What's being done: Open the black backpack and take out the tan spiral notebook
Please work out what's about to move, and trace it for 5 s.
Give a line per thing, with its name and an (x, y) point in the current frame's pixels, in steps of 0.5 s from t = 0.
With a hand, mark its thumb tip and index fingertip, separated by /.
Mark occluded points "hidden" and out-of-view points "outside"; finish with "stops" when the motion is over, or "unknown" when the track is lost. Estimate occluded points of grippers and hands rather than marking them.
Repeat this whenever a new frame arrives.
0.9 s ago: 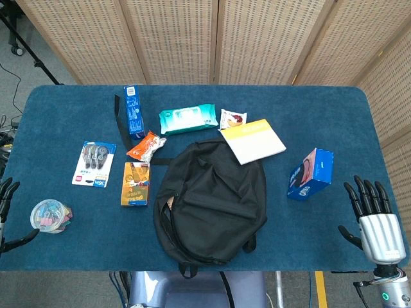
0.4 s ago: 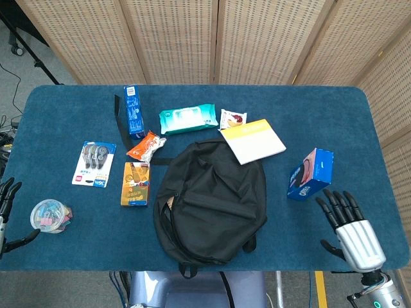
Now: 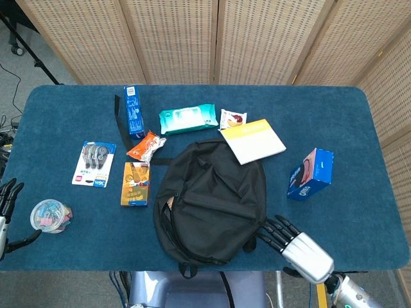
tan spiral notebook: (200, 222) (200, 222) (200, 222) (200, 222) (200, 222) (200, 222) (200, 222) (200, 222) (200, 222) (203, 222) (207, 218)
left robot hand: (41, 230)/(24, 184) (39, 229)/(21, 183) (36, 228)/(17, 182) (42, 229)/(25, 184) (82, 241)/(81, 198) (120, 250)/(136, 214) (154, 255)/(180, 227) (176, 252)/(203, 229) (189, 248)/(214, 228) (197, 243)/(222, 228) (203, 239)/(226, 227)
right robot hand: (284, 269)/(257, 234) (241, 278)/(210, 252) (227, 259)/(210, 243) (212, 246)/(202, 235) (211, 215)/(202, 200) (215, 187)/(208, 172) (217, 180)/(211, 165) (221, 177)/(215, 162) (225, 175)/(218, 160) (226, 174)/(220, 159) (228, 173)/(222, 158)

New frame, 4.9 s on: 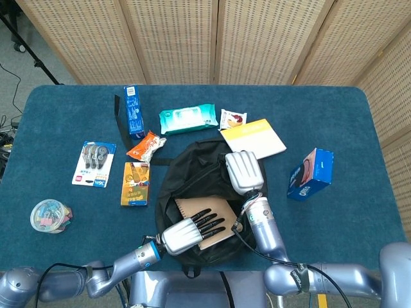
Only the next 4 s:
tan spiral notebook: (207, 218) (207, 217) (206, 214) (205, 211) (205, 212) (185, 199) (133, 155) (115, 157) (107, 162)
left robot hand: (202, 240)/(225, 228) (207, 234)/(229, 220) (208, 229)/(227, 216) (207, 224)/(223, 212) (200, 219)/(216, 209) (175, 209)/(190, 191) (127, 169)/(139, 147) (120, 175)/(116, 132) (89, 185)/(73, 135)
right robot hand: (228, 173)/(222, 158) (229, 173)/(223, 158) (231, 172)/(225, 157) (232, 171)/(226, 156) (233, 170)/(227, 155) (236, 171)/(231, 156) (235, 173)/(230, 158) (228, 175)/(224, 160) (264, 182)/(254, 166)

